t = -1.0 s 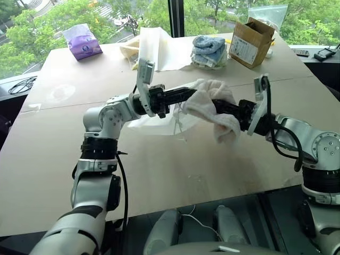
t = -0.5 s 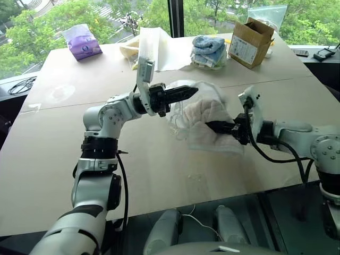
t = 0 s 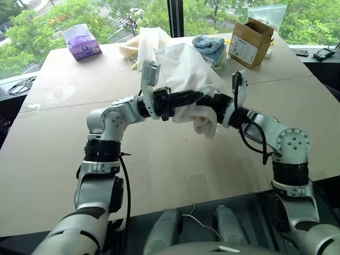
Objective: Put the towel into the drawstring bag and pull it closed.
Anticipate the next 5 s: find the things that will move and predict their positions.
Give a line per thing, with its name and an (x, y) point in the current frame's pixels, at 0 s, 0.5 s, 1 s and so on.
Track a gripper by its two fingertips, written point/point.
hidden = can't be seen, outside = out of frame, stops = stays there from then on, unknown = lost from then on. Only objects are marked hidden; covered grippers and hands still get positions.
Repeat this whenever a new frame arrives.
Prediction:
pale pink towel: (195, 108) (197, 106) (201, 110) (206, 109) (204, 103) (199, 103) (195, 106) (202, 108) (199, 107) stops
white drawstring bag: (187, 80) (188, 84) (192, 100) (195, 102) (192, 103) (189, 100) (186, 99) (194, 107) (192, 105) (190, 105) (189, 104)
left gripper: (203, 93)/(203, 95) (200, 87)/(200, 88) (197, 82)/(197, 83) (202, 83)/(202, 85) (204, 85)/(204, 86) (208, 88)/(208, 90) (210, 91)/(210, 92) (201, 90)/(201, 92) (195, 84)/(195, 86) (192, 80)/(192, 82) (191, 80)/(191, 82)
right gripper: (189, 95)/(188, 98) (193, 86)/(192, 90) (195, 87)/(195, 91) (205, 90)/(207, 92) (203, 114)/(215, 112) (202, 106)/(203, 108) (204, 107)/(207, 107) (228, 110)/(234, 106) (226, 126)/(241, 112) (216, 129)/(229, 109) (222, 136)/(235, 120)

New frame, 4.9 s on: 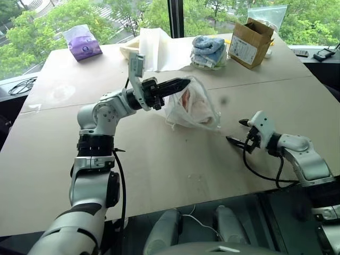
pale pink towel: (196, 106) (198, 107) (198, 102) (201, 85) hidden hidden hidden hidden hidden hidden hidden
white drawstring bag: (189, 104) (190, 105) (190, 102) (190, 92) (190, 94) (189, 94) (187, 93) (190, 92) (205, 80) (197, 83) (195, 84)
left gripper: (191, 80)/(191, 81) (192, 81)/(192, 83) (192, 82)/(192, 83) (190, 84)/(190, 87) (191, 109)/(194, 118) (196, 119)/(201, 132) (197, 124)/(203, 134) (182, 123)/(184, 125) (128, 95)/(130, 96) (74, 61)/(76, 62) (65, 66)/(67, 66)
right gripper: (226, 137)/(239, 121) (208, 131)/(219, 115) (224, 108)/(226, 106) (246, 47)/(249, 45) (233, 38)/(235, 36) (227, 37)/(230, 36) (227, 35)/(230, 33) (241, 40)/(244, 39) (288, 78)/(291, 76) (293, 82)/(296, 81) (301, 81)/(303, 80)

